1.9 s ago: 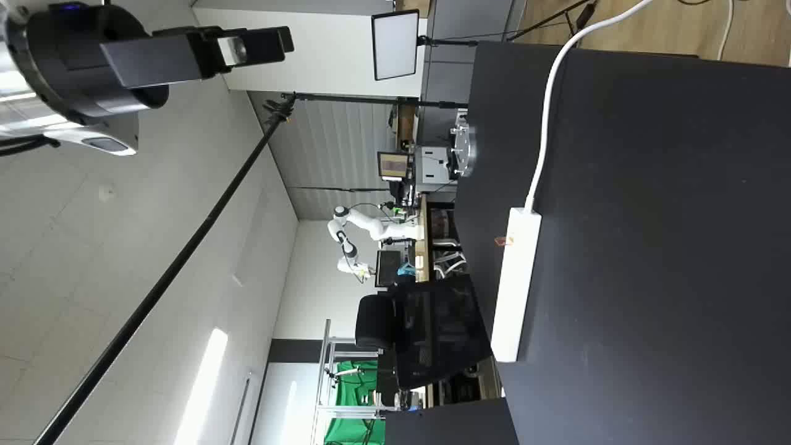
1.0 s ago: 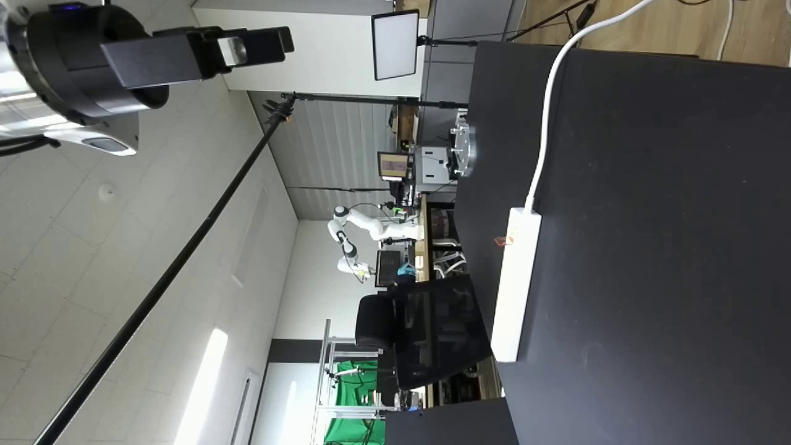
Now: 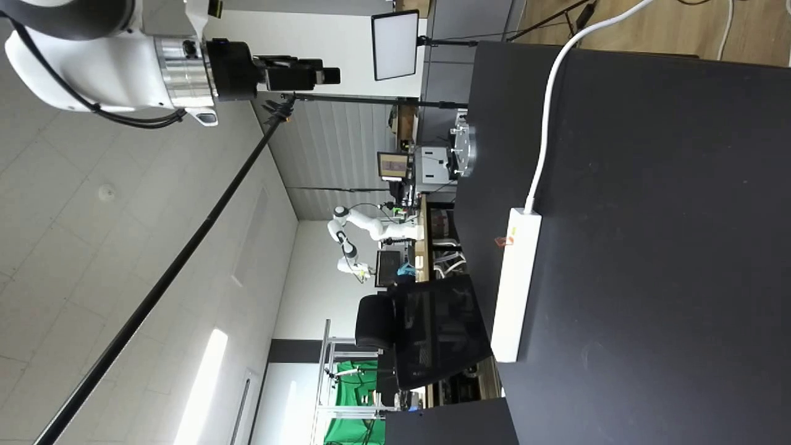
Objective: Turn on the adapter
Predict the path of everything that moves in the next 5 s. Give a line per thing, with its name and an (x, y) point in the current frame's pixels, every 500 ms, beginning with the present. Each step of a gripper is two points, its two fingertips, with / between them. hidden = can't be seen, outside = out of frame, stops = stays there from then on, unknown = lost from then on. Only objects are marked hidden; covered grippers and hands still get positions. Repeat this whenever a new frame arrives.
black robot gripper: (340, 75)/(339, 77) (370, 79)/(369, 78) (377, 100)/(376, 100) (378, 103)/(377, 103) (378, 116)/(377, 116) (407, 178)/(406, 176) (445, 219)/(444, 218) (455, 225)/(454, 223) (461, 223)/(460, 222) (483, 220)/(481, 219) (499, 222)/(497, 221)

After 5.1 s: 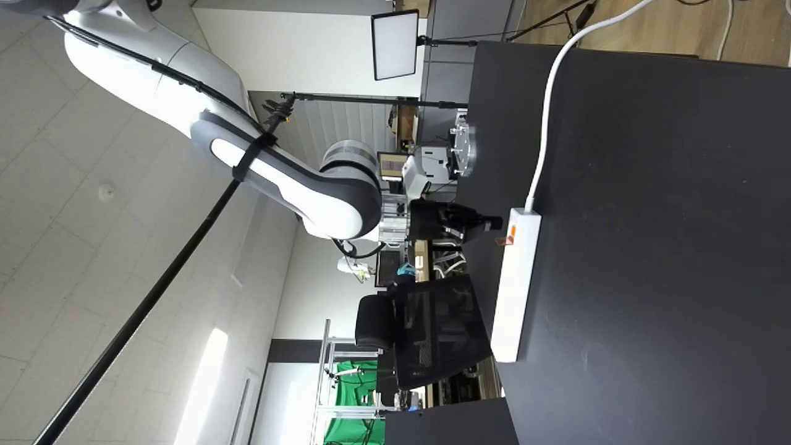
black robot gripper: (503, 224)/(501, 222) (508, 233)/(505, 232) (512, 236)/(510, 235) (513, 236)/(510, 235) (513, 236)/(510, 235) (512, 236)/(509, 235) (511, 235)/(508, 234) (511, 233)/(509, 232) (512, 231)/(509, 230) stops

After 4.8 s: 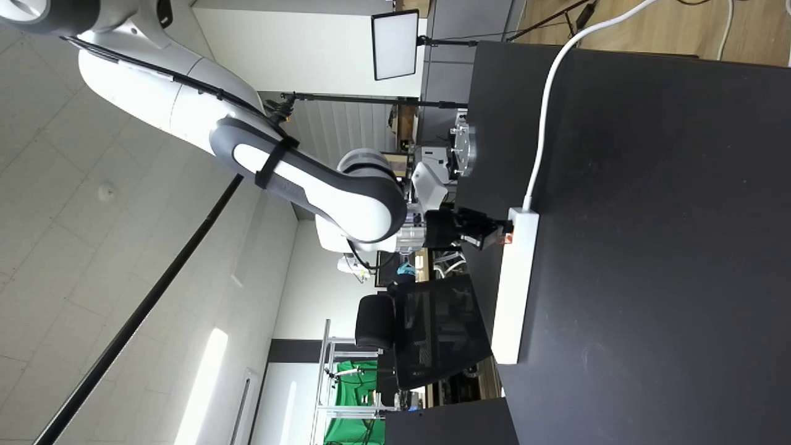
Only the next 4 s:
black robot gripper: (514, 226)/(512, 226) (514, 228)/(512, 226) (514, 229)/(512, 227) (513, 230)/(512, 227) (515, 229)/(515, 227) (512, 231)/(513, 229) (494, 236)/(494, 234) (475, 241)/(475, 238) (460, 245)/(459, 242)

